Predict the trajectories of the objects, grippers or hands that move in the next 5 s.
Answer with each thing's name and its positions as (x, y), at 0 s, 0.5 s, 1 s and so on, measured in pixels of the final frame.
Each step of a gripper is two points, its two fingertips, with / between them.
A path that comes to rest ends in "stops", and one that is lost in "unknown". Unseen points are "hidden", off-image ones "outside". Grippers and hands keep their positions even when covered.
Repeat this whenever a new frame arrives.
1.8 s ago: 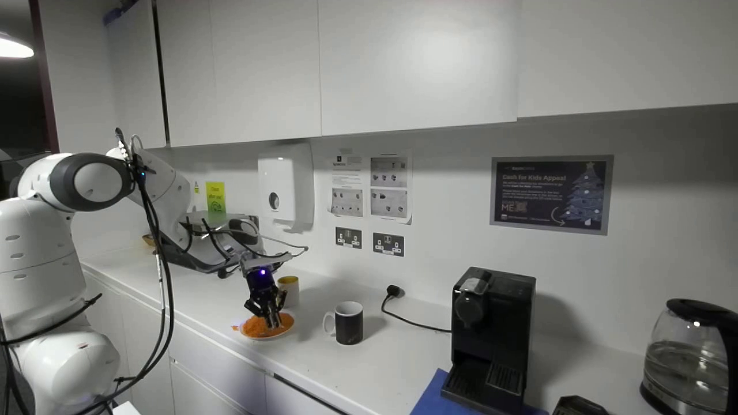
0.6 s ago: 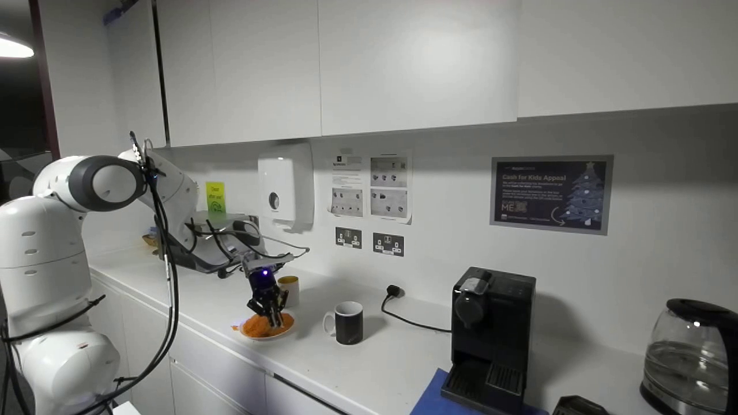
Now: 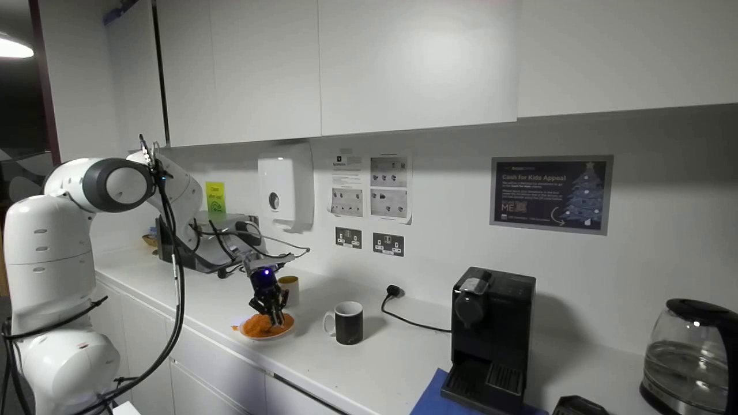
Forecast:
metal spoon: (273, 324) (273, 324) (274, 323) (276, 322) (278, 322) (278, 321) (277, 319) (277, 315) (277, 310) (277, 304) (278, 295)
gripper: (282, 324)/(278, 325) (282, 324)/(278, 325) (284, 322)/(280, 324) (286, 322)/(283, 323) (287, 322)/(284, 323) (287, 321)/(284, 323) (285, 320)/(282, 322) (288, 314)/(285, 317) (288, 309)/(285, 312) (288, 303)/(285, 306) (289, 294)/(286, 297)

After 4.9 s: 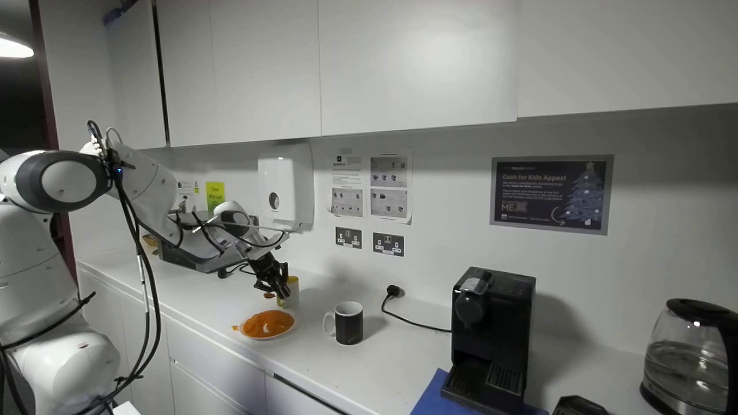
metal spoon: (278, 296) (278, 287) (279, 279) (283, 275) (286, 272) (289, 270) (290, 270) (291, 271) (293, 274) stops
gripper: (289, 296)/(286, 298) (288, 285)/(285, 288) (288, 277)/(286, 279) (292, 274)/(289, 276) (295, 271)/(293, 273) (298, 270)/(296, 271) (300, 269)/(297, 271) (300, 270)/(298, 272) (303, 272)/(300, 273) stops

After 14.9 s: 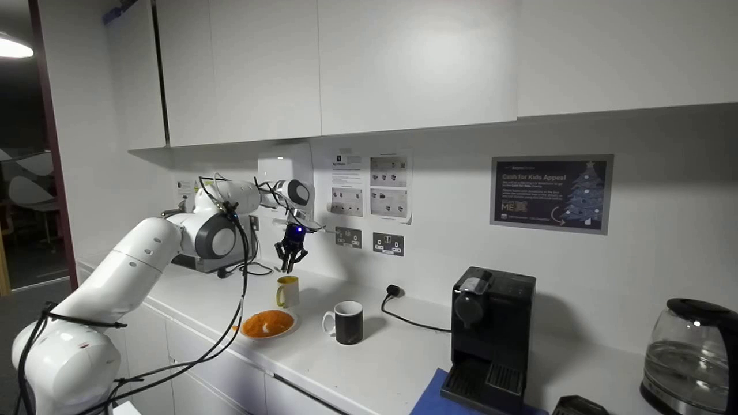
metal spoon: (284, 271) (284, 272) (284, 273) (283, 274) (280, 274) (282, 273) (291, 270) (296, 270) (290, 273) (284, 288) (279, 306)
gripper: (288, 274)/(285, 273) (288, 276)/(285, 275) (289, 276)/(286, 276) (287, 277)/(283, 276) (283, 277)/(280, 275) (284, 276)/(281, 275) (298, 273)/(295, 273) (306, 270)/(303, 270) (302, 273)/(298, 273) (293, 284)/(289, 283) (290, 311)/(286, 312)

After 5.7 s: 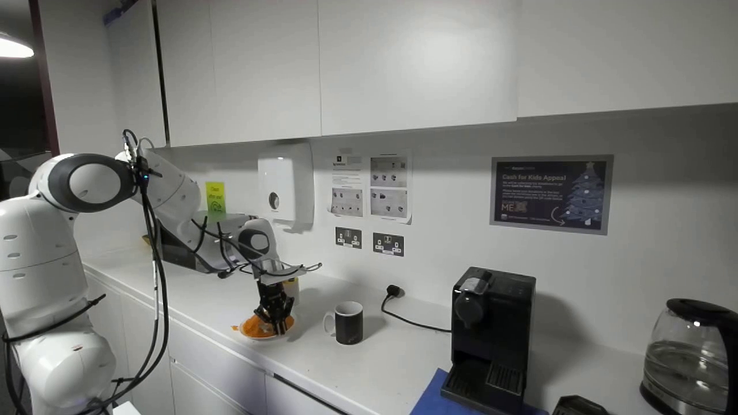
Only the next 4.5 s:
gripper: (284, 334)/(280, 335) (286, 329)/(283, 331) (289, 327)/(285, 329) (292, 326)/(285, 331) (298, 321)/(278, 334) (288, 318)/(260, 326) (276, 291)/(247, 295) (268, 269)/(242, 268) (278, 253)/(255, 251) (279, 253)/(256, 251)

